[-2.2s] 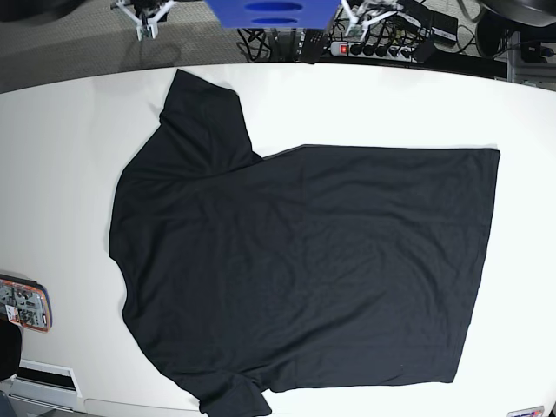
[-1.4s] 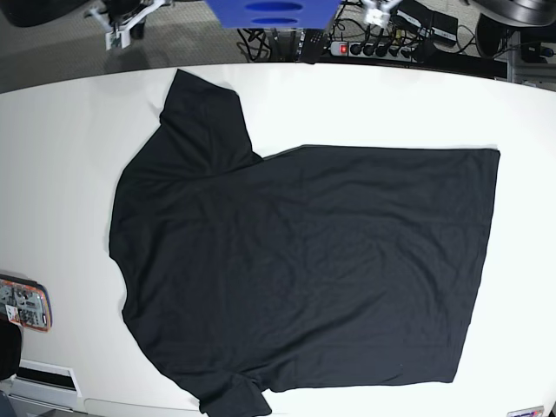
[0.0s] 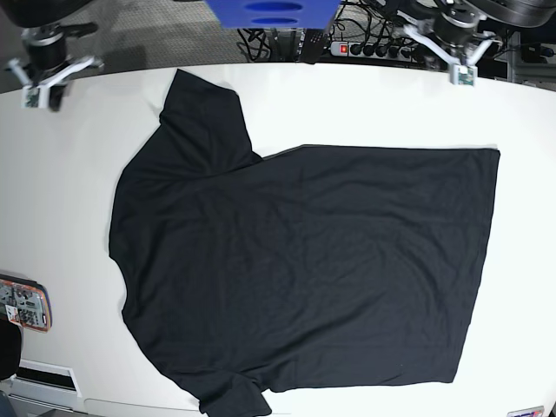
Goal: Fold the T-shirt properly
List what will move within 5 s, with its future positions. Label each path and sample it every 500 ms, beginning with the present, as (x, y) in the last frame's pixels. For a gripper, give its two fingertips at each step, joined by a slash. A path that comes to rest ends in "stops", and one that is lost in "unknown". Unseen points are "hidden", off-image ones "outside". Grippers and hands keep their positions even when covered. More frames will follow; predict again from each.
robot's left gripper: (448, 83)/(437, 83) (450, 117)/(438, 117) (456, 153)/(444, 153) (456, 154)/(444, 154) (457, 160)/(445, 160) (459, 179)/(447, 179) (443, 231)/(431, 231) (457, 301)/(443, 302) (492, 409)/(476, 411) outside outside
robot's right gripper: (50, 103)/(50, 103) (56, 137)/(56, 137) (51, 158)/(51, 158) (50, 165)/(50, 165) (50, 179)/(49, 179) (94, 217)/(94, 217) (92, 249)/(92, 249) (108, 300)/(107, 300) (102, 400)/(102, 400) outside outside

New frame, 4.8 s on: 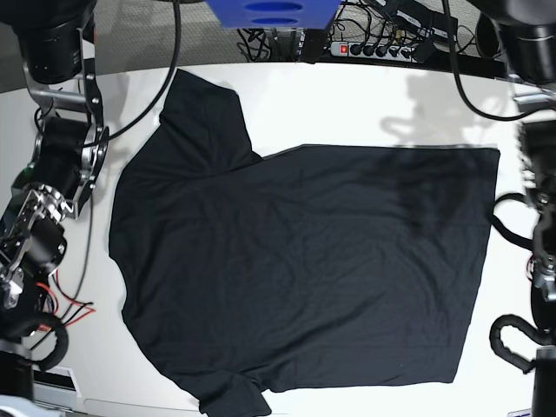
robot's left gripper: outside outside outside outside (500, 374)/(485, 375) (464, 263)/(451, 258) (467, 219)/(457, 212) (471, 201)/(462, 194) (473, 187)/(464, 180) (463, 175)/(455, 168) (462, 172)/(454, 165)
robot's right gripper: outside outside outside outside (119, 374)/(119, 375) (133, 230)/(133, 230) (106, 202)/(106, 202) (118, 155)/(112, 162) (125, 109)/(121, 116) (157, 78)/(154, 85) (177, 74)/(174, 81)

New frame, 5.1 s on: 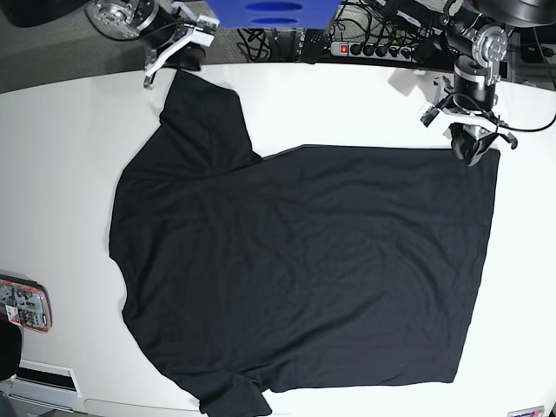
robot's left gripper: (462, 171)/(454, 164) (462, 171)/(454, 164) (462, 171)/(454, 164) (462, 171)/(454, 164) (462, 171)/(454, 164) (462, 172)/(454, 165) (463, 170)/(455, 163) (475, 147)/(460, 124) (509, 164)/(497, 139) (487, 189)/(477, 163) (471, 167)/(471, 166)
robot's right gripper: (179, 77)/(176, 83) (185, 86)/(182, 93) (194, 76)/(185, 100) (198, 91)/(193, 108) (203, 90)/(198, 107) (192, 113)/(186, 129) (181, 120)/(181, 121) (194, 114)/(193, 115) (195, 113)/(194, 114) stops

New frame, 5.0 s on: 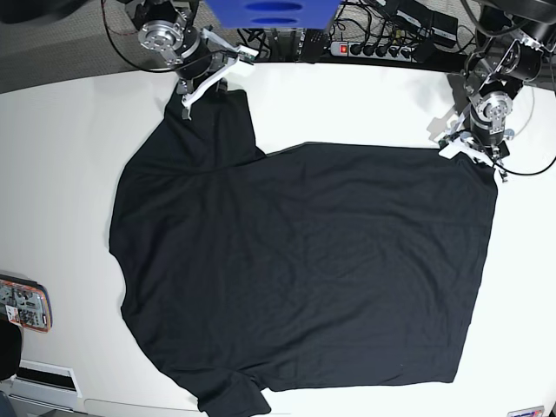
black T-shirt: (290, 256) (290, 256) (289, 256) (288, 255) (289, 267) (294, 285) (293, 286) (292, 287) stops
robot's left gripper: (471, 167)/(471, 166) (452, 154)/(452, 153) (471, 146)/(470, 145) (481, 173)/(480, 173) (496, 201)/(495, 200) (496, 225)/(496, 224) (486, 241)/(485, 240) (494, 262)/(494, 262) (489, 264)/(489, 263) stops
robot's right gripper: (198, 112)/(198, 113) (190, 111)/(190, 112) (188, 118)/(188, 119) (150, 147)/(150, 148) (155, 202)/(154, 203) (149, 265)/(148, 266) (152, 268)/(151, 270) (153, 268)/(153, 269) (154, 287)/(154, 288) (161, 279)/(161, 280) (173, 299)/(169, 306)

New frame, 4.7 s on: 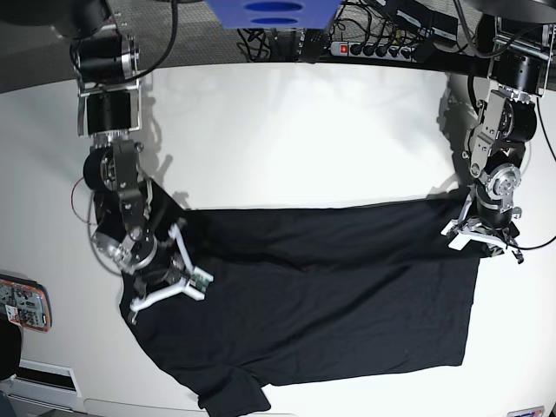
robot's left gripper: (486, 263)/(486, 263) (486, 262)/(486, 262) (497, 258)/(496, 257) (503, 272)/(503, 271) (493, 287)/(492, 287) (493, 291)/(486, 279) (479, 310)/(447, 282) (477, 275)/(427, 274) (476, 237)/(433, 243) (488, 252)/(446, 255) (480, 243)/(439, 244)
robot's right gripper: (159, 295)/(158, 297) (194, 297)/(190, 303) (198, 328)/(193, 335) (185, 333)/(179, 340) (186, 337)/(180, 344) (194, 331)/(188, 338) (180, 323)/(172, 329) (147, 326)/(138, 327) (194, 267)/(186, 268) (189, 255)/(181, 257) (197, 230)/(190, 231)

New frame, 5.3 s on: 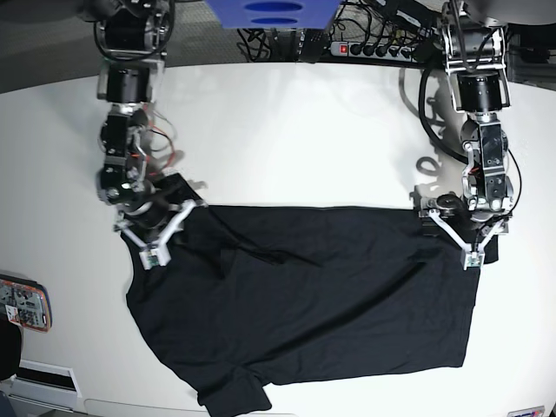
black T-shirt: (295, 290) (295, 288) (294, 276) (291, 262) (293, 246) (300, 226) (301, 221) (301, 221) (302, 219) (302, 212) (300, 208)
robot's left gripper: (477, 239)/(436, 240) (474, 226)/(433, 227) (472, 204)/(431, 206) (477, 185)/(436, 187) (477, 172)/(436, 172) (491, 134)/(450, 138) (489, 133)/(448, 138) (488, 133)/(446, 137) (489, 130)/(447, 134) (499, 119)/(457, 123) (499, 115)/(457, 119)
robot's right gripper: (177, 229)/(169, 230) (178, 210)/(170, 211) (163, 189)/(156, 191) (146, 171)/(138, 172) (146, 142)/(139, 143) (133, 115)/(126, 116) (108, 115)/(100, 116) (163, 185)/(155, 188) (164, 136)/(156, 137) (154, 119)/(146, 121) (153, 96)/(146, 97)

